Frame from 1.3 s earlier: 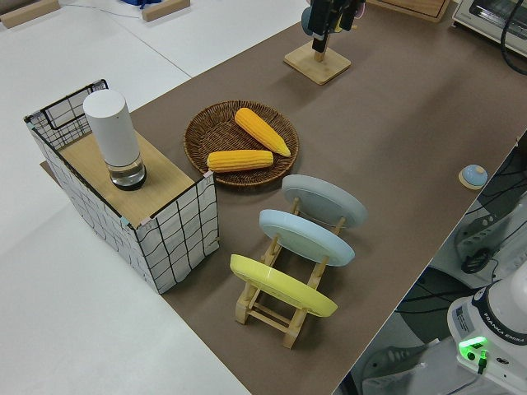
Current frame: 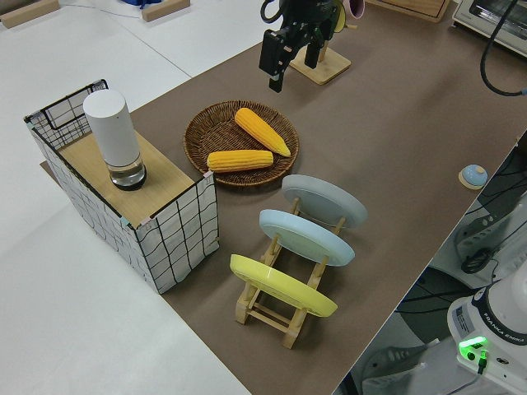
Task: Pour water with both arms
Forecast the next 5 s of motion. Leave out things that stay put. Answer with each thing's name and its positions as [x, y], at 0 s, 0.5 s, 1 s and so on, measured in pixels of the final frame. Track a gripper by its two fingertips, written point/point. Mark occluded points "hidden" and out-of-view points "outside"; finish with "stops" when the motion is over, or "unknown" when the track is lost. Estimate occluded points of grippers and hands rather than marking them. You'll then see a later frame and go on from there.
robot's left gripper: [309, 68]/[276, 89] [266, 90]/[228, 113] [222, 122]/[179, 147] [180, 130]/[133, 161] [148, 125]/[101, 156] [137, 117]/[92, 146] [133, 118]/[88, 146] [132, 122]/[87, 149] [131, 123]/[88, 150] [123, 128]/[94, 146] [123, 128]/[94, 146]
robot's right gripper: outside outside outside outside outside outside outside outside outside/[359, 2] outside outside

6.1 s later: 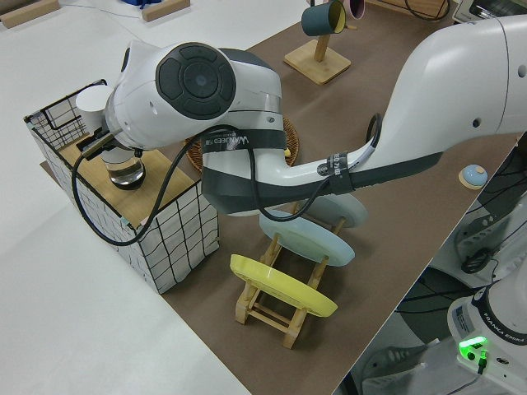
clear water bottle with white sleeve: [111, 137] [111, 137] [111, 134] [112, 131] [112, 127] [114, 120] [119, 110] [127, 98] [149, 74] [190, 35] [224, 33]
pink mug: [351, 6] [351, 5] [353, 4] [354, 2] [356, 1] [360, 0] [362, 0] hidden hidden hidden hidden
robot's left gripper: [123, 128]/[94, 146] [123, 128]/[94, 146] [124, 126]/[95, 144] [124, 123]/[94, 140] [124, 118]/[95, 136] [126, 109]/[96, 126] [132, 99]/[101, 117] [141, 84]/[110, 103] [153, 66]/[122, 84] [197, 25]/[169, 43] [232, 25]/[209, 42]

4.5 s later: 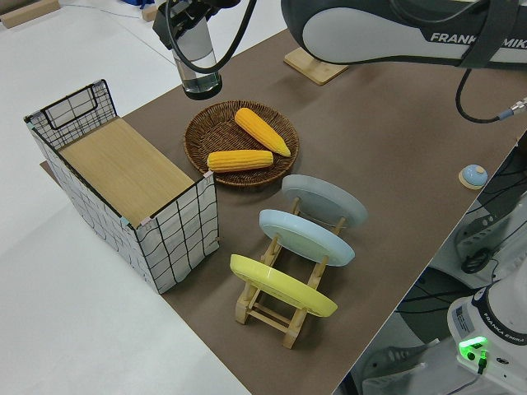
clear water bottle with white sleeve: [188, 35] [222, 33] [259, 36] [297, 50] [323, 74] [340, 92] [349, 104] [351, 111] [353, 117] stops
pink mug: hidden hidden hidden hidden [432, 29] [408, 50] [386, 75] [369, 100] [354, 124] [351, 131] [350, 134]
robot's left gripper: [195, 25]/[167, 43] [230, 25]/[207, 42] [265, 24]/[246, 40] [301, 46]/[285, 62] [324, 68]/[309, 84] [346, 91]/[333, 107] [353, 103]/[340, 120] [354, 112]/[342, 129] stops
robot's right gripper: outside outside outside outside [459, 8]/[458, 8] [421, 44]/[420, 44] [391, 81]/[389, 81] [381, 104]/[379, 104] [372, 124]/[371, 124] [373, 126]/[367, 126] [384, 98]/[361, 96]

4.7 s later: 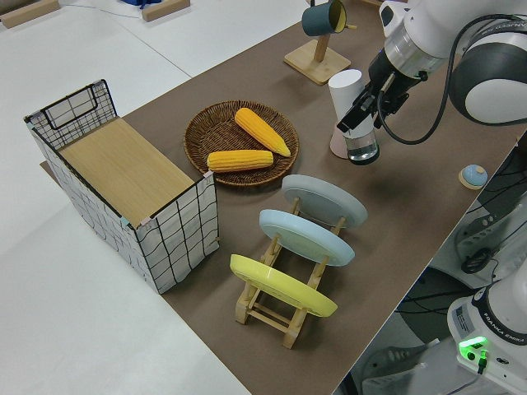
clear water bottle with white sleeve: [353, 117] [359, 112] [366, 107] [380, 110] [393, 114] [391, 119] [390, 125] [388, 129] [387, 131] stops
robot's left gripper: [355, 111]/[343, 128] [361, 106]/[348, 123] [372, 99]/[358, 114] [385, 102]/[371, 116] [394, 110]/[380, 122] [391, 123]/[378, 136] [391, 124]/[378, 137] [392, 126]/[379, 139] [389, 129]/[376, 142] stops
robot's right gripper: [378, 121]/[362, 120] [390, 72]/[370, 71] [424, 16]/[413, 27] outside outside outside outside outside outside stops

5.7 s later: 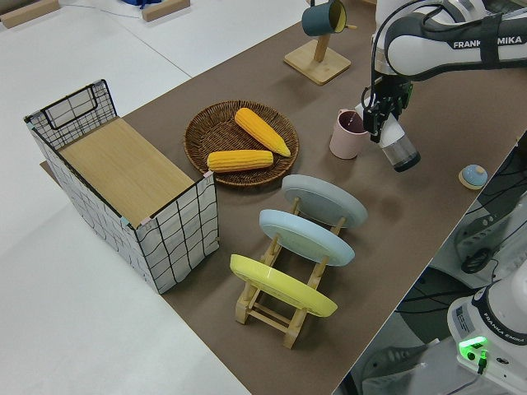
clear water bottle with white sleeve: [388, 134] [389, 134] [390, 133] [390, 131] [389, 128] [387, 125] [385, 121] [371, 105] [328, 84] [248, 63] [176, 53]
robot's left gripper: [390, 129]/[376, 141] [391, 130]/[377, 141] [391, 129]/[377, 141] [391, 127]/[378, 139] [390, 121]/[377, 134] [394, 128]/[381, 141] [395, 120]/[383, 134] [360, 90]/[349, 105] [316, 41]/[301, 57] [246, 29]/[226, 46] [170, 51]/[142, 69]

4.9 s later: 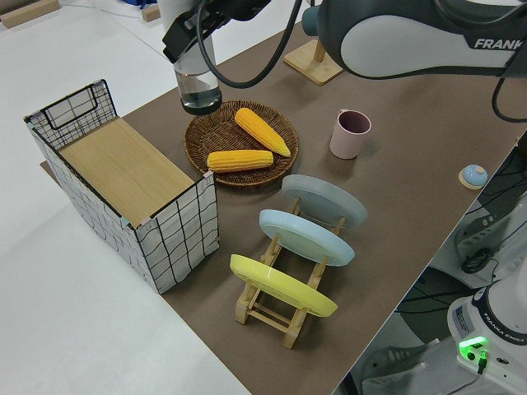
clear water bottle with white sleeve: [189, 47] [139, 68] [116, 102] [111, 123] [112, 139] stops
robot's left gripper: [188, 43]/[162, 61] [137, 66]/[107, 86] [126, 94]/[95, 113] [123, 124]/[94, 143] [123, 131]/[94, 150] [128, 127]/[90, 152] [129, 129]/[86, 158] [155, 130]/[114, 163] [190, 133]/[147, 166] [226, 103]/[186, 134] [255, 89]/[218, 117]

